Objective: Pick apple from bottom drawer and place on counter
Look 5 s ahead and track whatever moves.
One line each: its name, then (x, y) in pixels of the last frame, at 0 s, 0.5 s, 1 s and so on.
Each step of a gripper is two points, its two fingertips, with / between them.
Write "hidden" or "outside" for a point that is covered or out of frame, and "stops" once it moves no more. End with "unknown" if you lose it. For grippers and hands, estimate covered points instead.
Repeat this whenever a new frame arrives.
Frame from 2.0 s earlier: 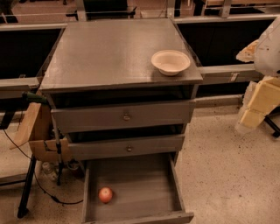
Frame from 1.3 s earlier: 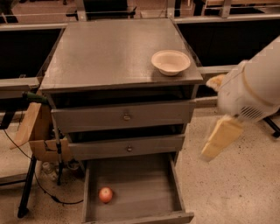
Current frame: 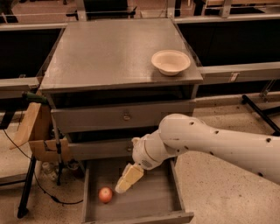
robot gripper: (118, 191)/(133, 140) (106, 195)/(120, 147) (94, 200)/(108, 153) (80, 199)/(96, 157) (70, 201)/(88, 165) (68, 209)/(86, 175) (70, 210)/(87, 176) (75, 210)/(92, 176) (89, 211)/(107, 178) (99, 211)/(117, 179) (100, 210)/(116, 178)

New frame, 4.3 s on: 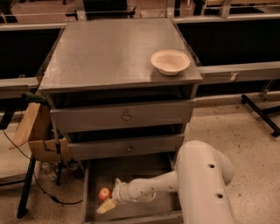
red apple: (105, 195) (105, 195) (105, 195) (105, 195) (105, 195) (103, 193) (102, 191) (103, 191) (104, 189) (106, 187) (108, 184)
robot gripper: (99, 212)/(117, 179) (100, 211)/(116, 179) (101, 209)/(115, 178) (101, 208)/(113, 177) (99, 207)/(108, 175) (100, 203)/(107, 179) (101, 199)/(106, 183) (102, 200)/(107, 182) (103, 198)/(108, 180) (105, 196)/(110, 178) (106, 195)/(113, 175)

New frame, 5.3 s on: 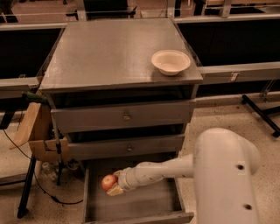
red apple: (110, 183) (120, 179) (129, 168) (136, 155) (136, 152) (146, 134) (149, 102) (147, 75) (145, 47) (138, 36) (131, 32)
robot gripper: (108, 193)/(114, 173) (116, 191)/(124, 168) (125, 180)/(134, 157) (131, 168)/(142, 144) (131, 165)/(142, 141) (140, 147)/(153, 122) (142, 116)/(157, 89) (141, 90)/(155, 61) (140, 64)/(153, 34) (134, 52)/(145, 24) (127, 46)/(138, 21)

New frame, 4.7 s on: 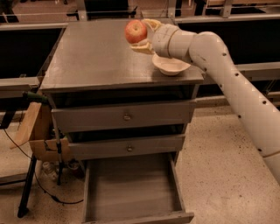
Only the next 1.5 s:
red apple: (136, 32) (128, 32) (121, 36) (117, 21)
robot gripper: (131, 47)/(143, 21) (124, 46)/(135, 21) (118, 49)/(126, 25) (111, 66)/(120, 28)

